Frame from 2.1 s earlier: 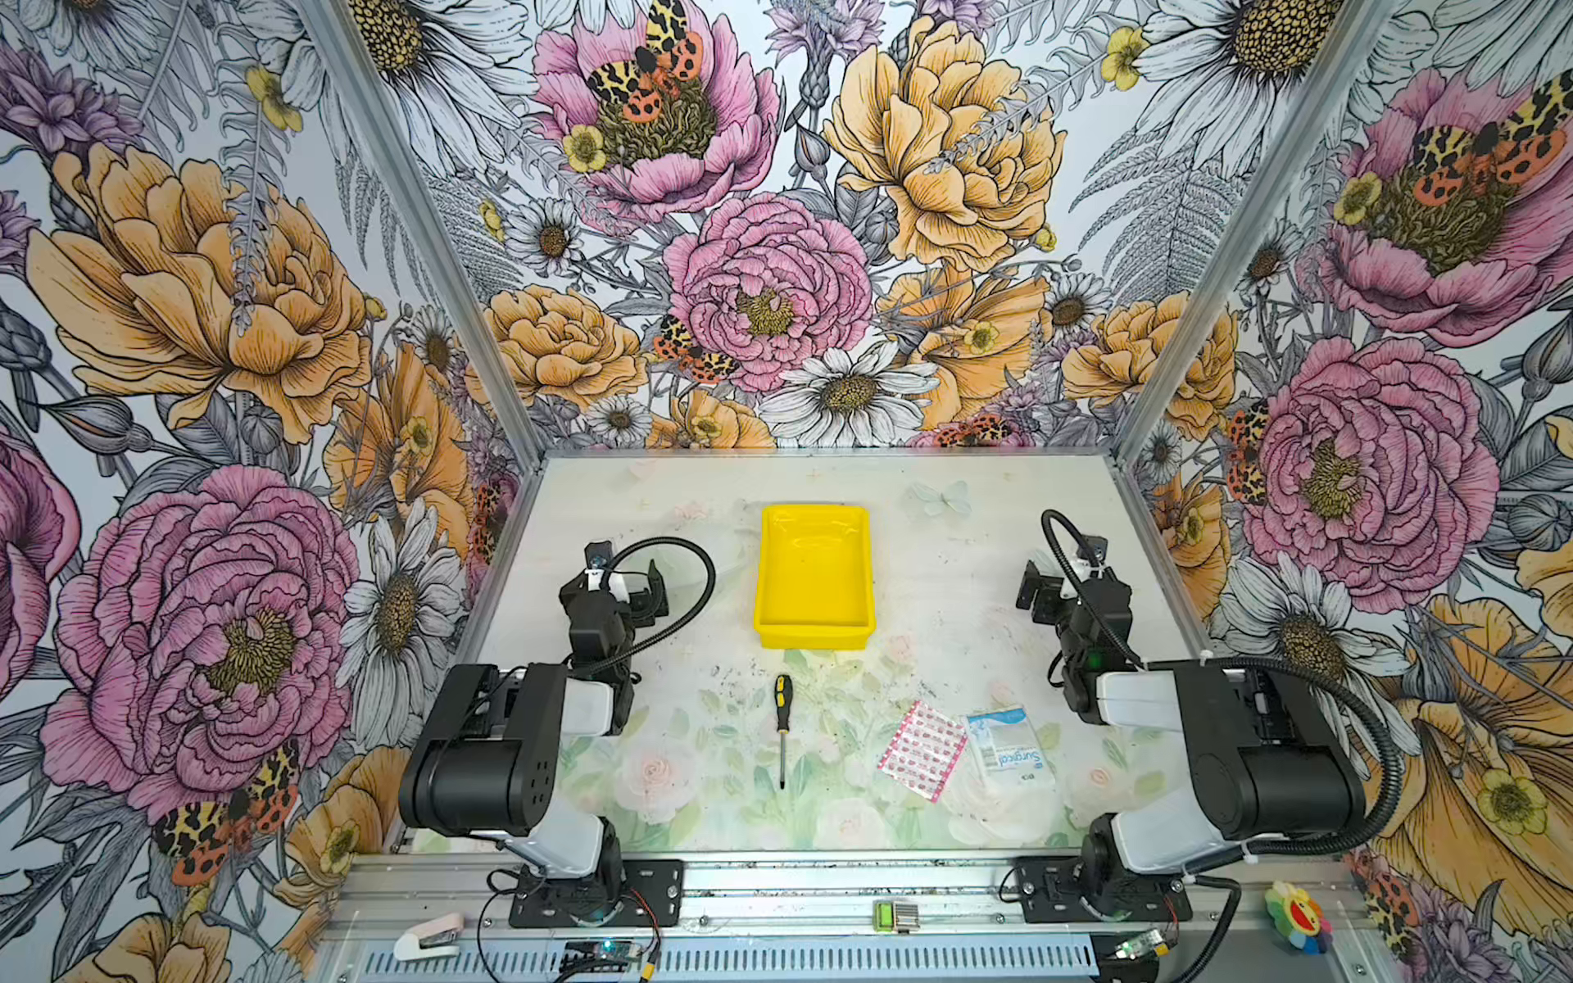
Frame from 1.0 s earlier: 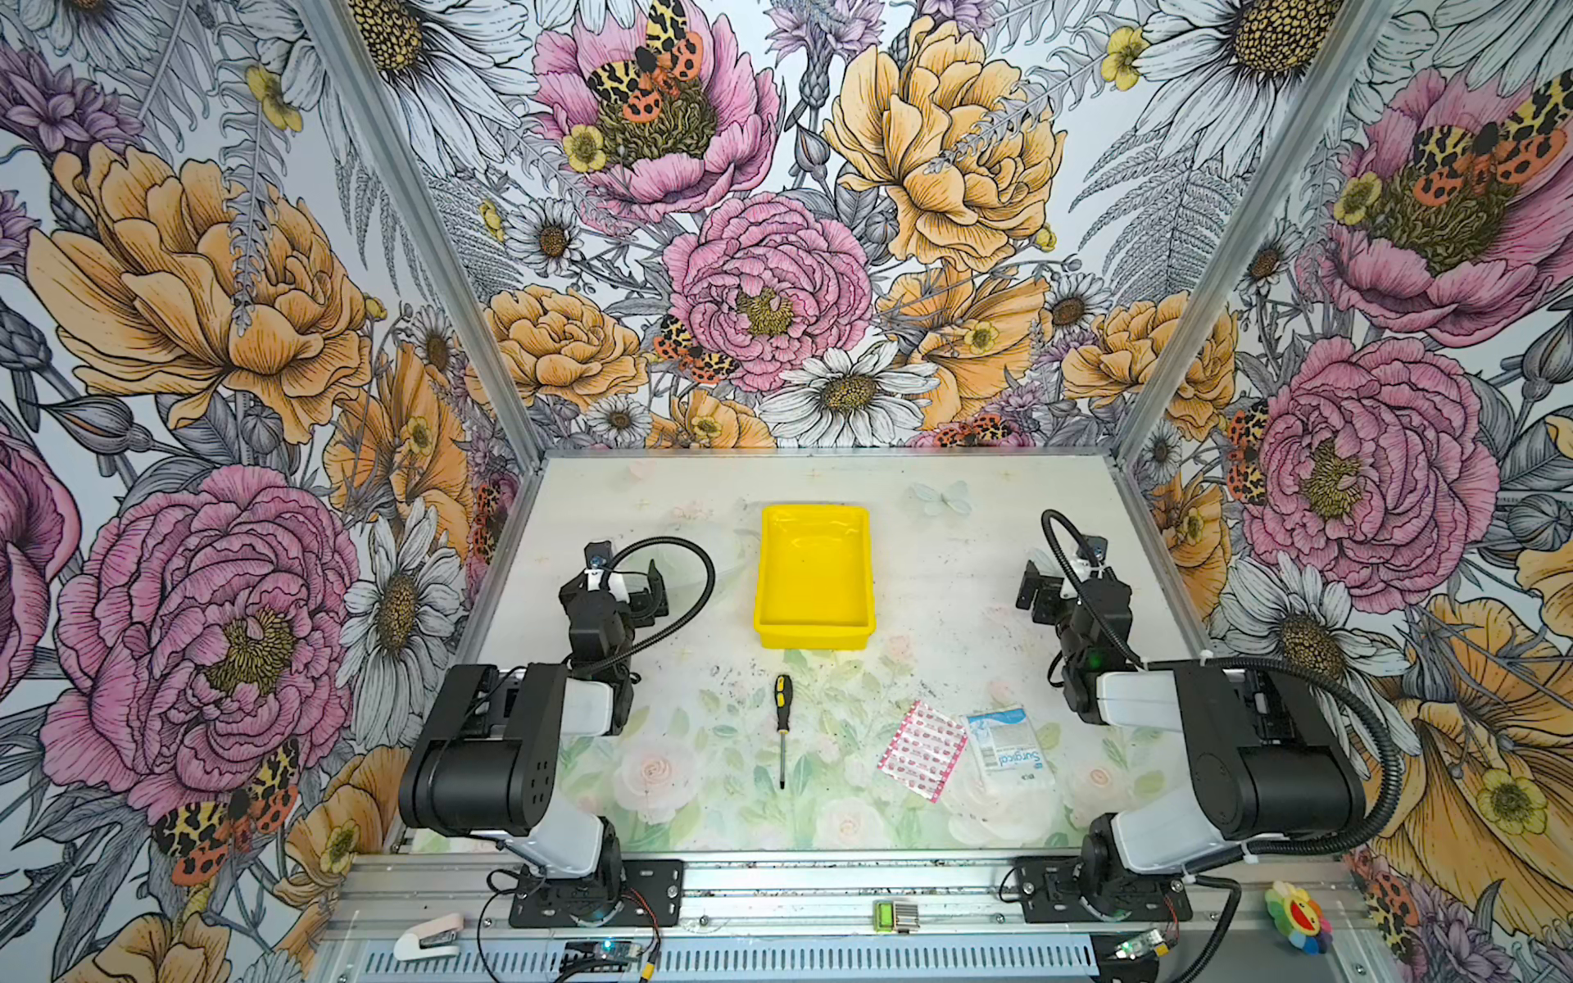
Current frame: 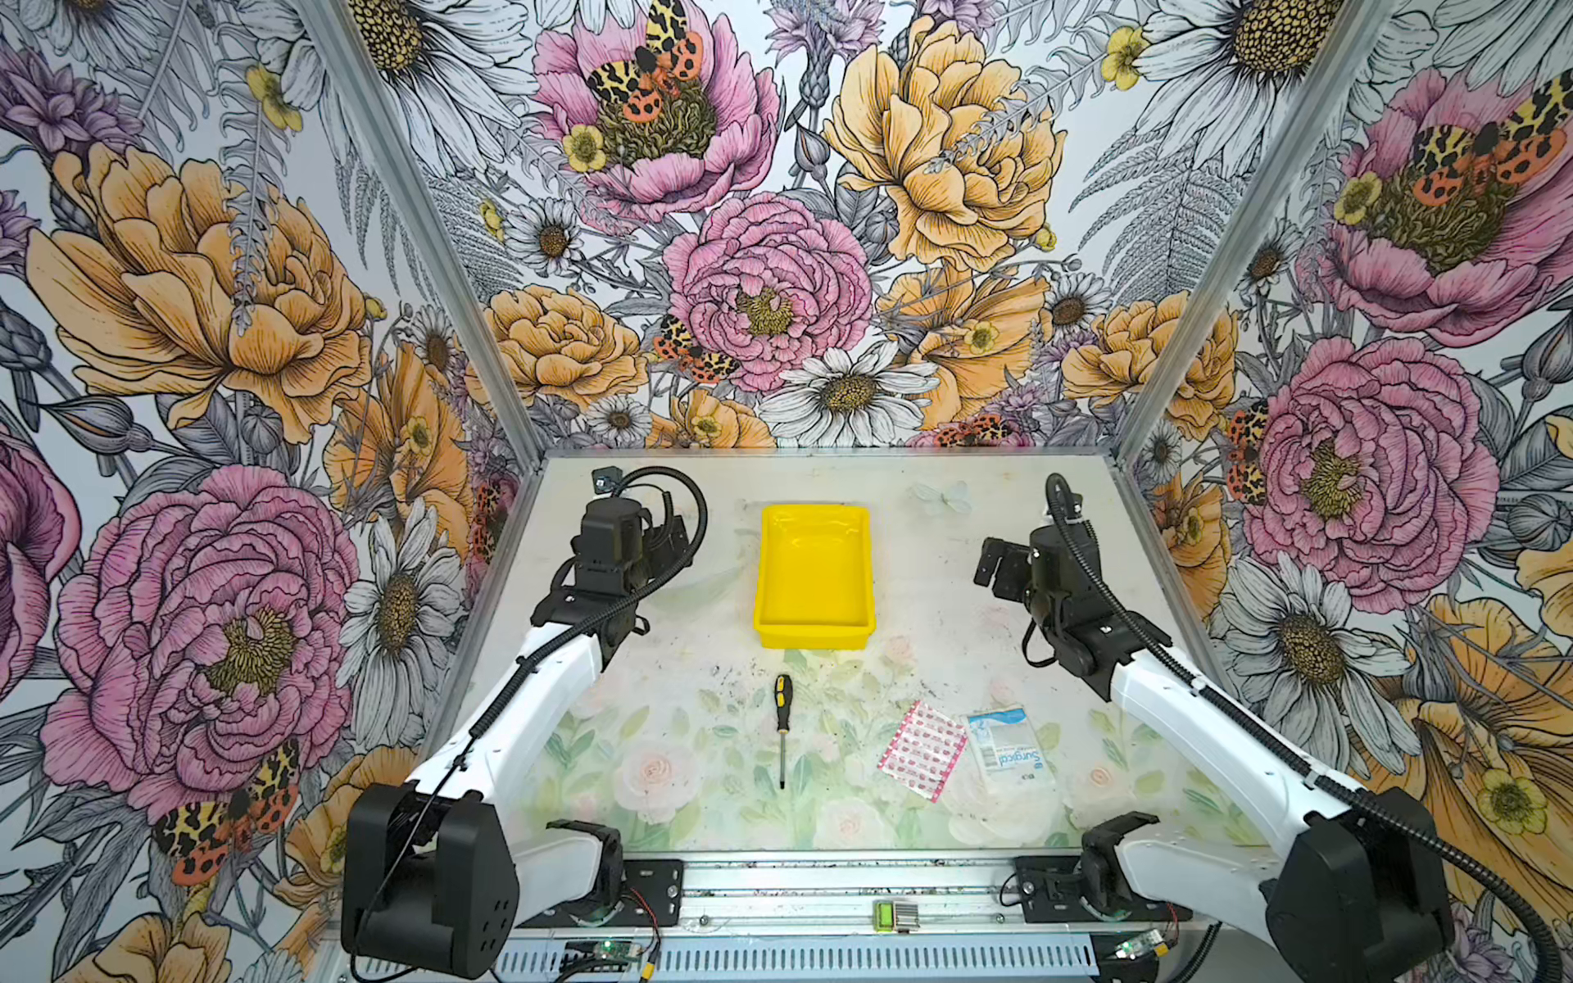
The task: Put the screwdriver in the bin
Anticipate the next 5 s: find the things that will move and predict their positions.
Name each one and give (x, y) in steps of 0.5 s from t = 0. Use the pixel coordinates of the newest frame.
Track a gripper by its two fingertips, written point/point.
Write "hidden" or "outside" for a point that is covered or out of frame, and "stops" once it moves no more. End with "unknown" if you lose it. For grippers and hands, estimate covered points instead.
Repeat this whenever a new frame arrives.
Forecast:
black and yellow screwdriver: (782, 723) (782, 723) (782, 723) (782, 723) (783, 723) (789, 709) (794, 648) (795, 564) (800, 550) (807, 551) (811, 574)
left gripper: (617, 516)/(678, 516) (698, 594)/(750, 603) (745, 663)/(795, 669) (758, 695)/(805, 697) (768, 700)/(799, 700) (777, 684)/(796, 684) (782, 624)/(802, 624) (785, 543)/(804, 543) (790, 530)/(810, 530) (797, 532)/(816, 532) (801, 554)/(818, 554)
right gripper: (986, 543)/(1042, 541) (894, 609)/(943, 593) (841, 702)/(891, 674) (833, 759)/(881, 724) (845, 765)/(891, 729) (854, 742)/(901, 710) (866, 694)/(915, 669) (869, 642)/(918, 623) (876, 621)/(924, 605) stops

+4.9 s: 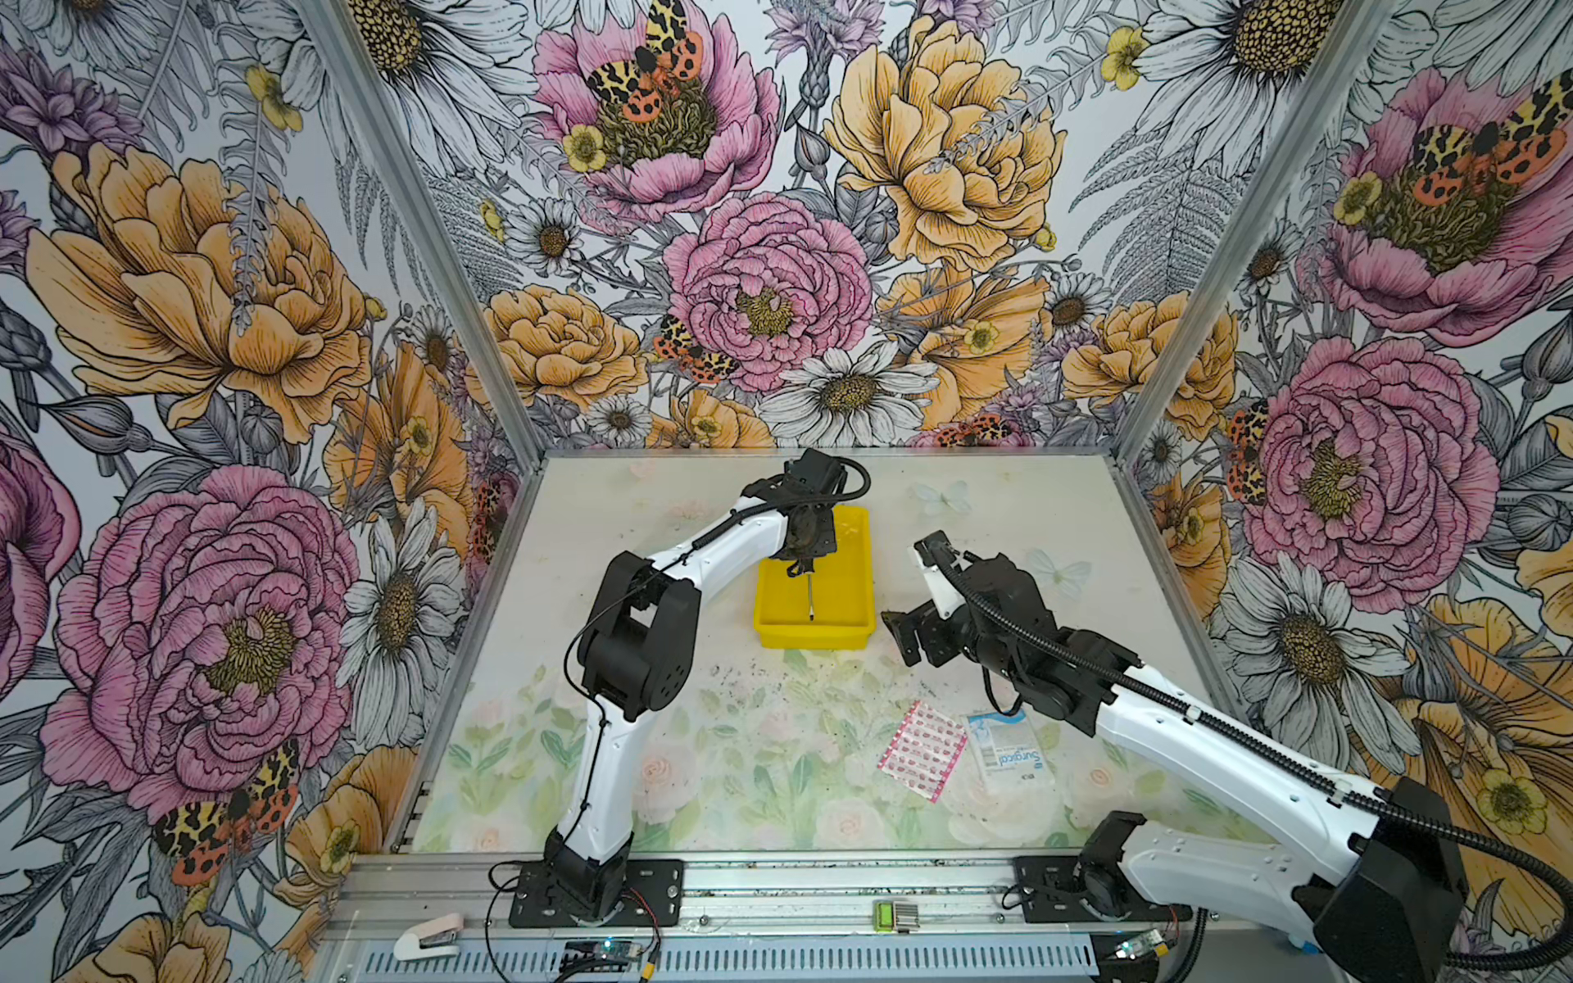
left gripper: (801, 553)/(818, 553) (801, 563)/(818, 563) (801, 565)/(818, 565) (801, 565)/(819, 565) (801, 565)/(822, 565) (795, 555)/(839, 555) (786, 546)/(838, 549) (735, 564)/(789, 572) (613, 598)/(676, 596) (582, 611)/(647, 609) (589, 586)/(651, 586)
right gripper: (882, 612)/(929, 597) (885, 614)/(932, 600) (893, 612)/(939, 597) (897, 614)/(944, 599) (898, 609)/(944, 594) (913, 600)/(961, 588) (940, 595)/(994, 587) (973, 602)/(1031, 598) (1019, 613)/(1080, 612) (1046, 617)/(1108, 617) (1046, 606)/(1108, 606)

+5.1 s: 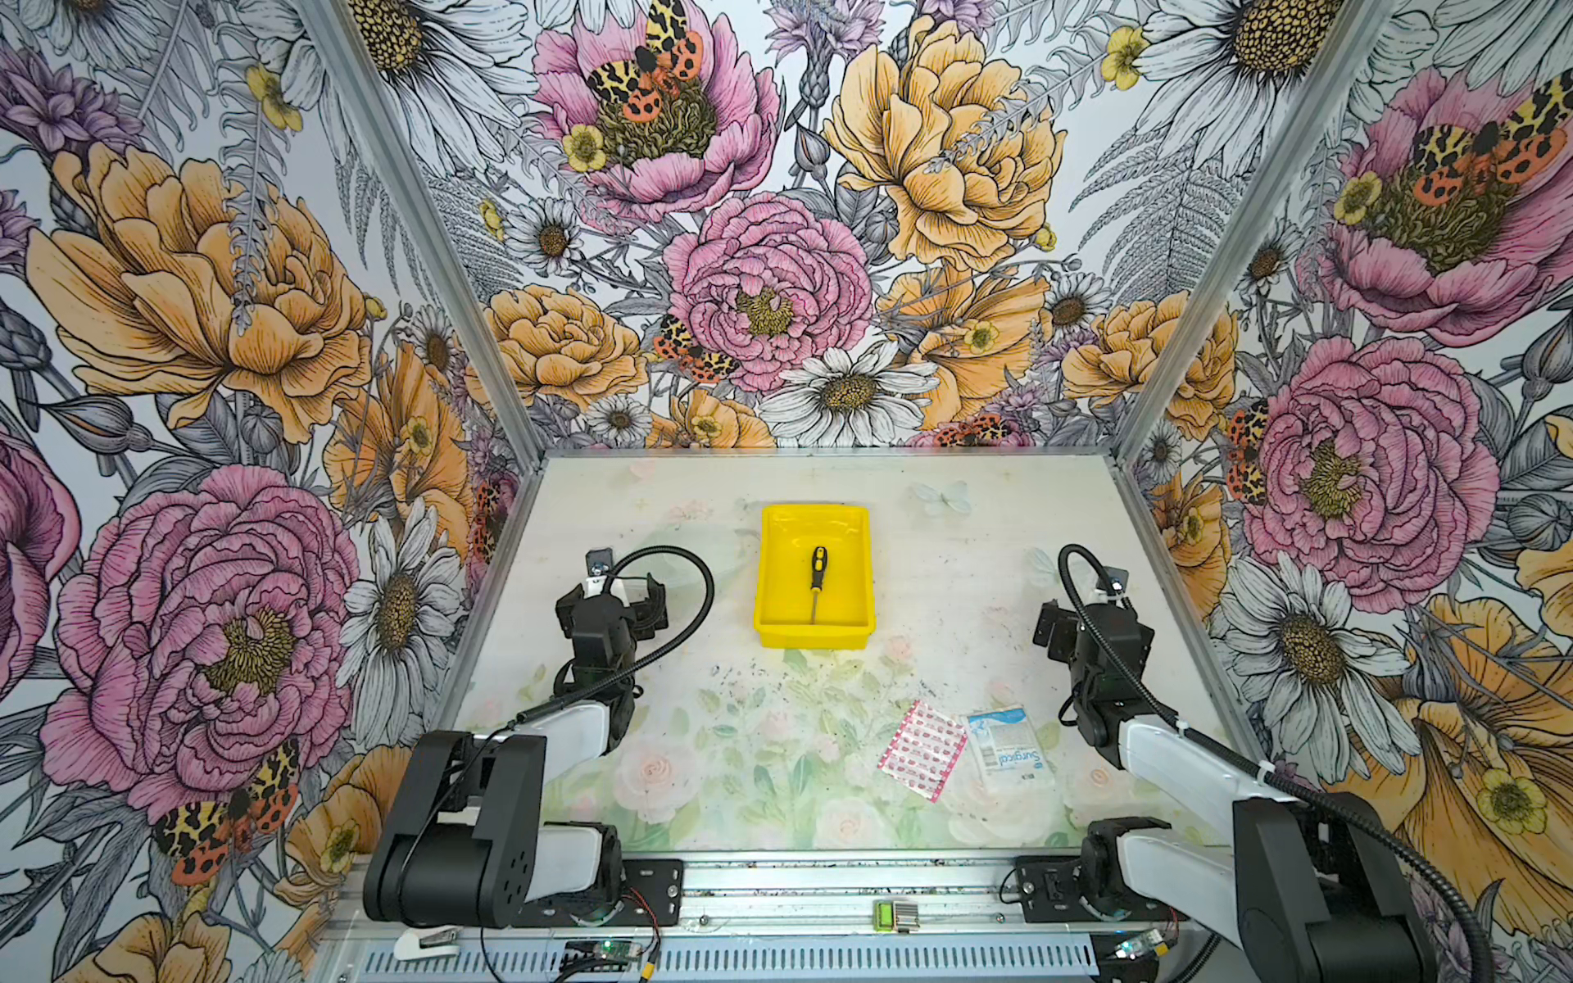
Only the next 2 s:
right gripper: (1045, 602)/(1106, 602) (1043, 578)/(1102, 578) (1037, 567)/(1096, 567) stops

